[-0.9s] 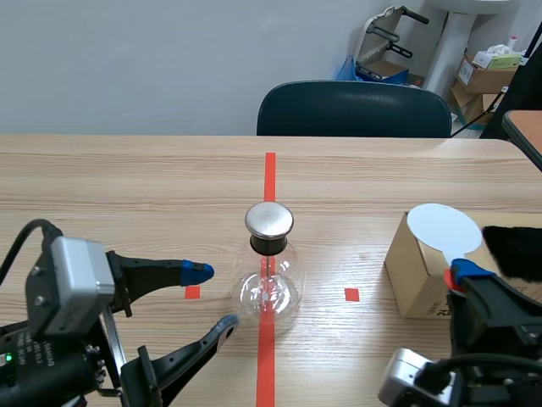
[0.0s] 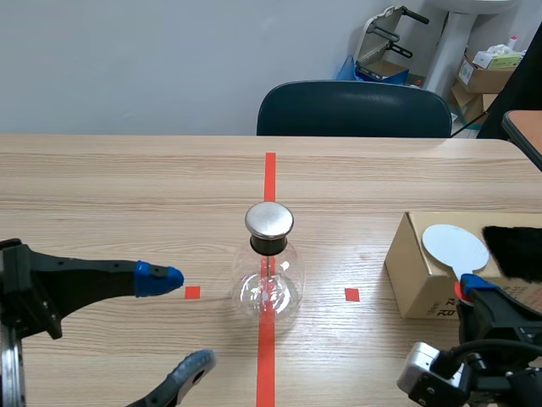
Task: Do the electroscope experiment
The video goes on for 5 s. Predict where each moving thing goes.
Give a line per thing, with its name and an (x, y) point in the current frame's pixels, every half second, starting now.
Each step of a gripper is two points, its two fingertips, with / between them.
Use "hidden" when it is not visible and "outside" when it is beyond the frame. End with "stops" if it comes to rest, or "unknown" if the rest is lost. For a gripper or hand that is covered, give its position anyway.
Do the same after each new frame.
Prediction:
robot's left gripper: (183, 288)/(208, 349) (182, 314)/(204, 392) (188, 329)/outside (191, 343)/outside stops
robot's right gripper: (465, 289)/(466, 288) (463, 293)/(463, 292) (447, 317)/(481, 263) (446, 319)/(484, 260) stops

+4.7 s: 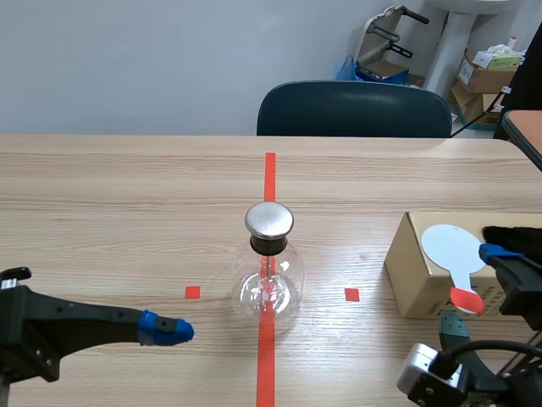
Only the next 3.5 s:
robot's left gripper: (191, 343)/outside (191, 343)/outside (190, 350)/outside (196, 251)/(228, 294) (137, 171)/(176, 195) (78, 160)/(121, 175) (44, 224)/(90, 242) (43, 222)/(91, 242)
robot's right gripper: (447, 319)/(486, 260) (447, 319)/(486, 260) (474, 340)/(531, 279) (485, 322)/outside (382, 212)/(464, 141) (305, 211)/(381, 142) (304, 235)/(378, 169) (303, 235)/(378, 169)

